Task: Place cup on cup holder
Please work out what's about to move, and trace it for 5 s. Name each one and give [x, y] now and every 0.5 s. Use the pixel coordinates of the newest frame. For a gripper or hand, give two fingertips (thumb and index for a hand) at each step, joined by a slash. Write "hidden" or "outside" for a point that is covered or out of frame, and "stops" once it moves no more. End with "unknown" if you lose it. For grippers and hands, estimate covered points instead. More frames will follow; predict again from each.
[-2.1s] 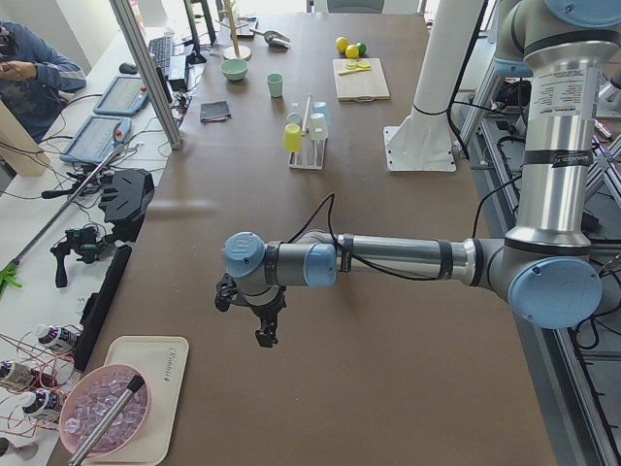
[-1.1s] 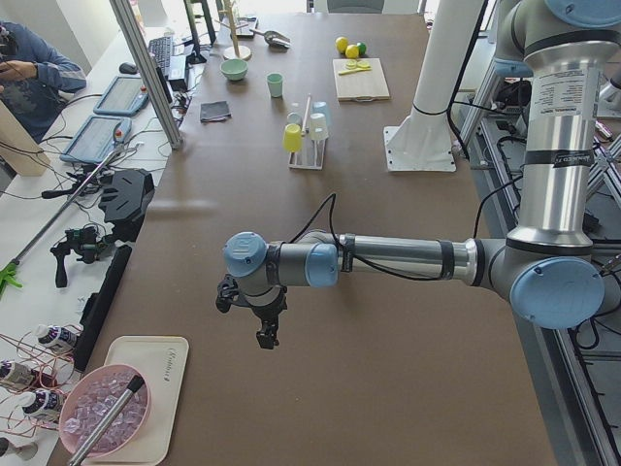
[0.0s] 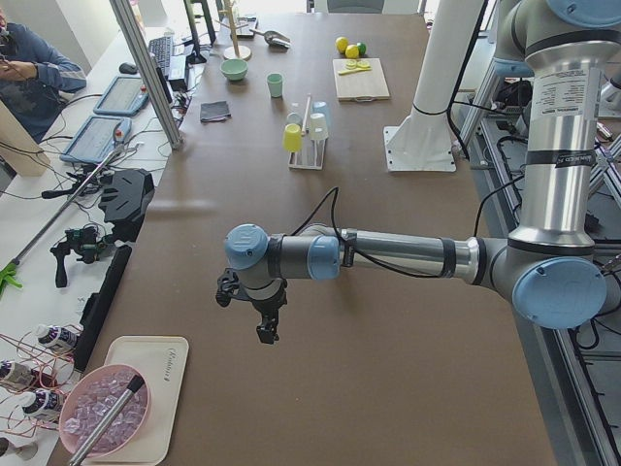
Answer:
robot's left gripper: [275, 338]/[283, 305] [277, 322]/[283, 290] [285, 302]/[291, 271] [294, 284]/[303, 257] [289, 256]/[302, 235] [302, 242]/[317, 224] [313, 246]/[329, 230] [316, 248]/[333, 233] [322, 249]/[340, 235] [323, 254]/[342, 239] [321, 257]/[342, 243]
robot's right gripper: [311, 9]/outside [312, 9]/outside [311, 9]/outside [310, 8]/outside [308, 9]/outside [296, 20]/[293, 11] [283, 40]/[280, 31] [261, 53]/[259, 44] [249, 70]/[248, 60] [251, 86]/[249, 75] [254, 91]/[252, 80]

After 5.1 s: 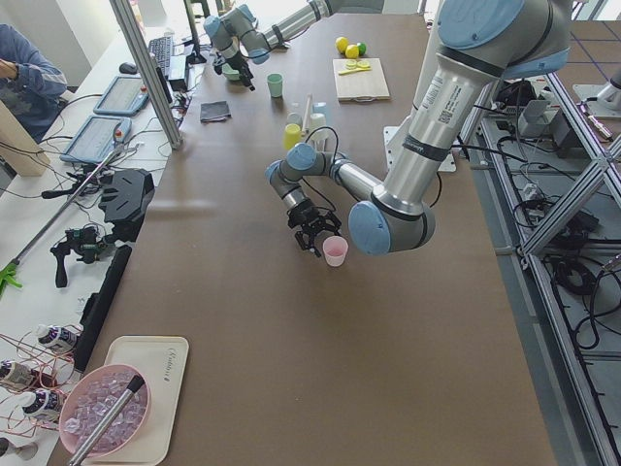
pink cup: [335, 250] [335, 251] [335, 252] [335, 252] [334, 253] [332, 249] [330, 241] [328, 218] [324, 187] [320, 155] [317, 127]
green cup: [276, 84] [276, 84] [276, 84] [276, 84] [276, 84] [276, 84] [275, 83] [270, 78] [263, 72] [256, 67] [250, 62]
hand on the left: [4, 66]/[13, 73] [4, 66]/[13, 73] [4, 66]/[13, 73] [4, 66]/[13, 73] [3, 66]/[11, 72] [3, 66]/[10, 72] [3, 66]/[9, 72] [2, 65]/[7, 71] [2, 53]/[9, 60] [3, 42]/[10, 50] [3, 32]/[12, 41]
hand on the right: [2, 60]/[0, 65] [2, 60]/[0, 65] [2, 60]/[0, 65] [2, 60]/[0, 65] [2, 60]/[0, 65] [1, 61]/[0, 66] [1, 61]/[0, 66] [1, 60]/[0, 64] [2, 48]/[0, 52] [3, 37]/[0, 39] [5, 31]/[1, 32]
robot's left gripper: [322, 257]/[342, 243] [326, 256]/[347, 242] [325, 258]/[346, 245] [328, 259]/[345, 248] [328, 259]/[344, 249] [331, 259]/[345, 249] [328, 251]/[341, 241] [327, 225]/[339, 214] [312, 194]/[324, 183] [308, 161]/[321, 152] [315, 142]/[326, 134]
robot's right gripper: [254, 92]/[253, 80] [261, 95]/[260, 84] [269, 99]/[268, 89] [273, 98]/[273, 87] [277, 97]/[275, 86] [278, 95]/[275, 84] [279, 94]/[276, 86] [270, 86]/[268, 78] [254, 79]/[251, 72] [248, 71]/[243, 65] [251, 69]/[244, 63]

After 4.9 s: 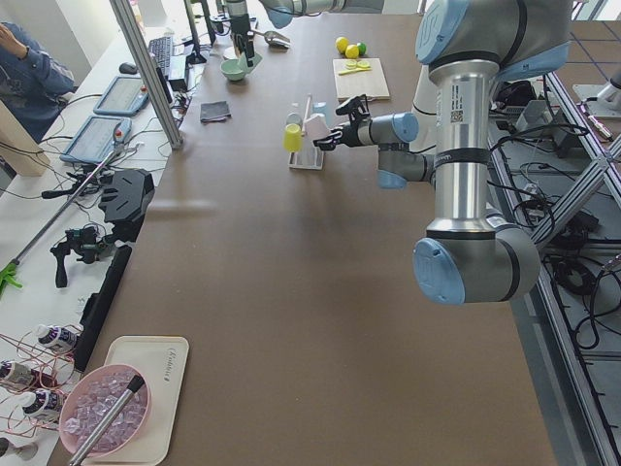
pink cup: [316, 127] [320, 122] [324, 118] [323, 116] [318, 116] [317, 118] [316, 121] [317, 128] [317, 137] stops
green cup: [249, 62] [253, 64] [256, 65] [264, 70] [274, 79] [280, 82] [286, 84] [287, 86] [286, 88] [287, 90] [288, 93]
hand on the left: [3, 32]/[12, 41] outside outside outside outside outside [10, 82]/[17, 85] [9, 77]/[18, 81] [8, 70]/[18, 75] stops
hand on the right: [4, 27]/[0, 28] [13, 58]/[10, 62] [23, 89]/[20, 96] [30, 107]/[28, 115] [34, 114]/[36, 122] [25, 96]/[24, 104] [13, 76]/[9, 82] [8, 65]/[3, 71] [6, 60]/[0, 64] stops
robot's left gripper: [314, 144]/[325, 135] [323, 133]/[332, 124] [325, 131]/[333, 122] [317, 127]/[324, 118] [315, 129]/[322, 120] [315, 132]/[322, 123] [315, 134]/[321, 125] [315, 136]/[323, 123] [314, 135]/[323, 120] [305, 130]/[315, 115] [272, 162]/[285, 147]
robot's right gripper: [250, 69]/[243, 63] [258, 69]/[251, 65] [258, 71]/[250, 68] [267, 76]/[257, 74] [276, 82]/[266, 82] [284, 85]/[273, 85] [289, 86]/[277, 87] [290, 84]/[278, 85] [288, 88]/[276, 90] [284, 95]/[272, 96] [291, 97]/[278, 99]

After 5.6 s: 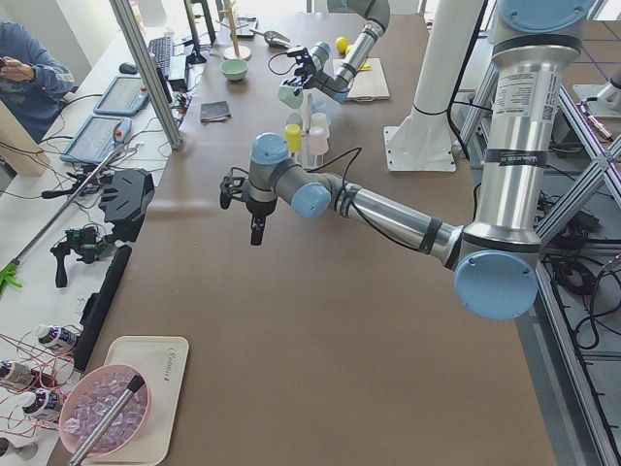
green cup: [290, 96] [292, 101] [294, 106] [296, 111] stops
robot's left gripper: [255, 244]/[258, 218] [254, 309]/[254, 278] [278, 343]/[277, 307] [276, 344]/[275, 308] [275, 347]/[277, 311] [276, 350]/[280, 314] stops
robot's right gripper: [293, 96]/[280, 97] [298, 94]/[281, 96] [288, 86]/[271, 88] [258, 81]/[244, 78] [244, 80]/[236, 73] [263, 71]/[259, 60] [283, 63]/[282, 51] [302, 55]/[301, 45] [310, 35]/[308, 25] [311, 16]/[309, 6] [313, 9]/[312, 0]

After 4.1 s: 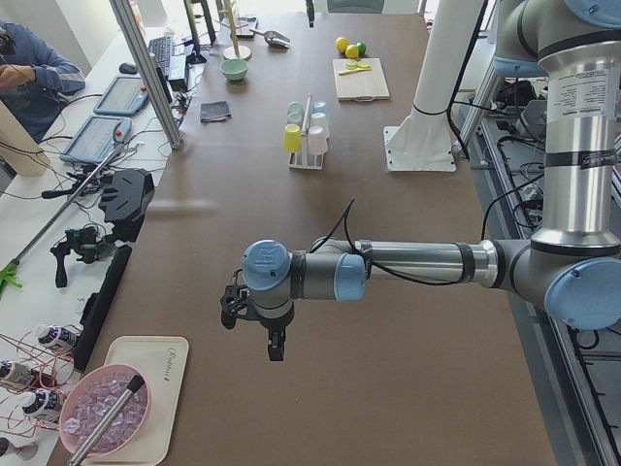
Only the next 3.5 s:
robot's right gripper: [311, 29]/[308, 19] [311, 13]/[309, 3] stops

